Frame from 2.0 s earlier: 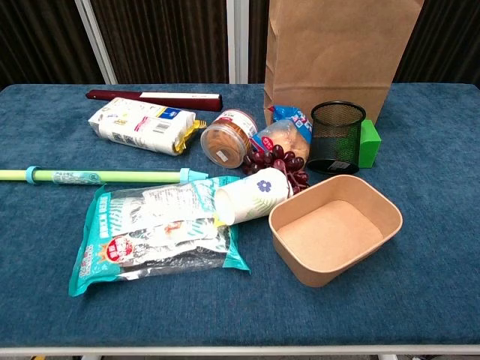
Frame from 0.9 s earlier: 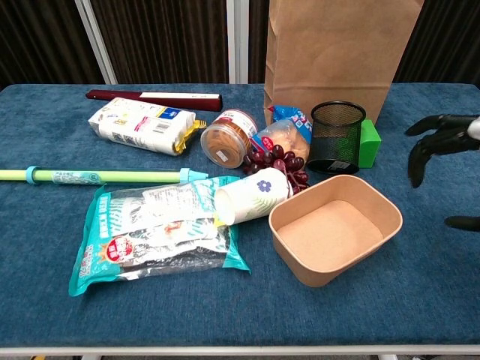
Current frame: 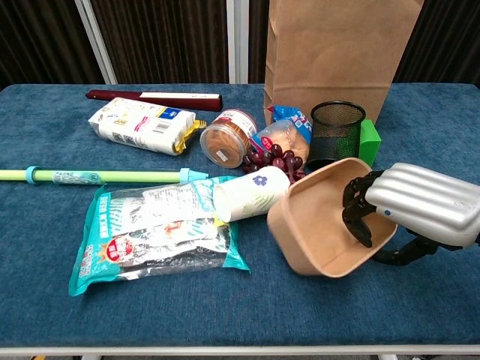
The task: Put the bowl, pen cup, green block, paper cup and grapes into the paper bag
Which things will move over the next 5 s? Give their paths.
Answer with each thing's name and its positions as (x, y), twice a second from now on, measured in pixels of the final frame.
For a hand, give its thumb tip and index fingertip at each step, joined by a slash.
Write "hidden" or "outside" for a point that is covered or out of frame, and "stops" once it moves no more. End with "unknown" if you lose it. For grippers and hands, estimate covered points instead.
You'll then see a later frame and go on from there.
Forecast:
brown paper bowl: (331, 218) (379, 107) (455, 2) hidden hidden hidden hidden hidden hidden hidden hidden
five-fingered robot hand: (371, 256)/(369, 245) (411, 163)/(417, 151) outside outside outside outside outside outside outside (408, 156)/(389, 115) (379, 164)/(355, 114)

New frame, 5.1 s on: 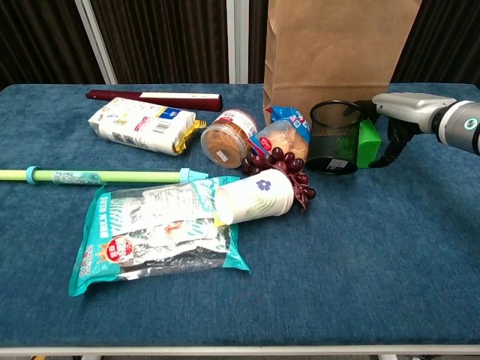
green block: (361, 144) (381, 121) (452, 43) hidden hidden hidden hidden hidden hidden hidden hidden
black mesh pen cup: (335, 137) (334, 141) (335, 154) (343, 169) (343, 169) (343, 169) (343, 169) (343, 169) (348, 159) (394, 102) (455, 31)
five-fingered robot hand: (371, 166)/(346, 114) (365, 157)/(352, 120) outside outside outside outside outside (389, 192)/(335, 118) (357, 180)/(316, 125) (353, 167)/(321, 128) outside

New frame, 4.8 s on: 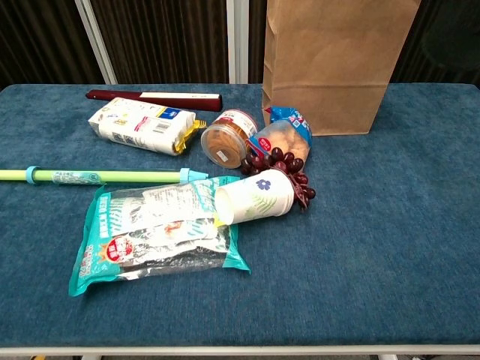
white paper cup with flower print: (254, 196) (254, 196) (254, 196) (254, 196) (254, 196) (254, 196) (254, 196) (251, 163) (250, 143) hidden hidden
five-fingered robot hand: outside outside outside outside outside (356, 106)/(293, 37) (282, 217)/(209, 157) (264, 184)/(214, 137) (253, 165)/(217, 124) outside outside

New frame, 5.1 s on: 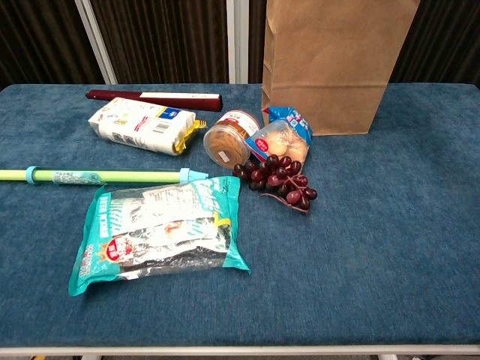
bunch of dark red grapes: (277, 181) (277, 181) (277, 181) (277, 181) (278, 181) (279, 184) (286, 194) (290, 174) (322, 47) hidden hidden
blue and clear bag of buns: (281, 141) (281, 141) (281, 141) (281, 141) (280, 141) (277, 143) (273, 147) (281, 151) stops
five-fingered robot hand: outside outside outside (384, 114)/(336, 56) (320, 196)/(276, 138) (308, 210)/(266, 163) (294, 208)/(275, 184) (299, 186)/(289, 170) (342, 77)/(329, 58) outside outside

